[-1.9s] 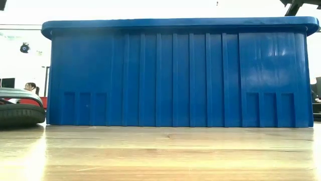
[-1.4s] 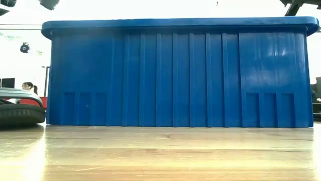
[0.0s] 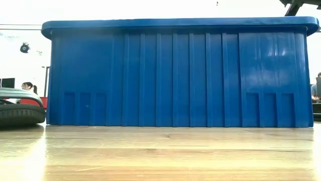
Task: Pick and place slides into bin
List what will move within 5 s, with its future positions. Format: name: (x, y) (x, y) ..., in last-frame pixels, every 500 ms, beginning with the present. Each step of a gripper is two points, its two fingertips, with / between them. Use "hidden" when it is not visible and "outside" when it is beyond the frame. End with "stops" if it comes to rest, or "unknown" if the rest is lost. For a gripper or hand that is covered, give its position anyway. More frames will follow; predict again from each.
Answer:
black slide sandal: hidden hidden hidden hidden hidden hidden hidden (20, 66) (75, 9) hidden hidden

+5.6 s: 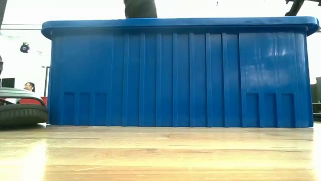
left gripper: outside (131, 43)/(136, 43) (136, 63)/(141, 63) (138, 73)/(143, 73) (140, 83)/(145, 83) (139, 89)/(148, 89) (136, 89)/(152, 89) (133, 88)/(155, 89) (114, 50)/(139, 50) (99, 17)/(125, 17) outside

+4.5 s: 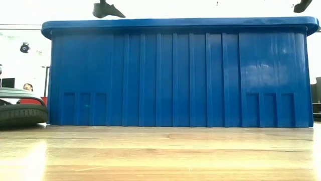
black slide sandal with striped strap: (22, 109) (22, 109) (22, 109) (22, 109) (22, 109) (22, 109) (22, 109) (22, 109) (20, 108) (15, 95) (11, 78)
blue plastic bin: (180, 72) (180, 72) (180, 72) (180, 72) (180, 72) (180, 72) (180, 72) (180, 72) (180, 72) (179, 68) (173, 59)
left gripper: (99, 17)/(125, 17) outside outside (7, 60)/(18, 48) (2, 95)/(10, 85) (0, 111)/(8, 98) (0, 117)/(8, 104) (0, 120)/(7, 110) (1, 118)/(7, 112) (4, 100)/(9, 96) (6, 75)/(12, 72)

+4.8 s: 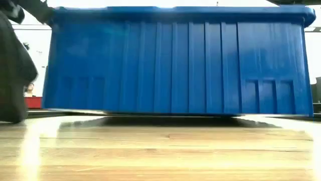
black slide sandal with striped strap: (11, 78) hidden hidden hidden hidden hidden (150, 5) hidden hidden hidden hidden
blue plastic bin: (178, 61) (165, 55) (170, 65) (172, 69) stops
left gripper: (6, 75)/(12, 72) outside outside outside outside outside outside (120, 50)/(125, 50) (118, 57)/(123, 57) (114, 69)/(120, 69) (109, 81)/(116, 81)

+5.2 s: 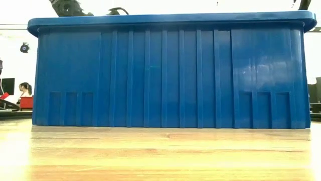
left gripper: (108, 85)/(114, 85) (99, 82)/(120, 82) (92, 71)/(122, 70) (94, 42)/(125, 40) (113, 16)/(145, 11) (98, 16)/(125, 9) (83, 17)/(105, 8) (71, 18)/(87, 8) (74, 19)/(79, 15) (75, 17)/(78, 15) (75, 17)/(78, 15)

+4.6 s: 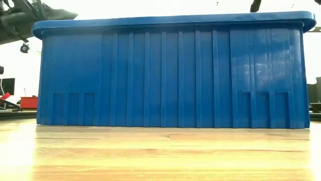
right gripper: outside outside outside outside (263, 5)/(265, 2) (260, 10)/(262, 6) (259, 12)/(261, 8) (258, 13)/(261, 10) stops

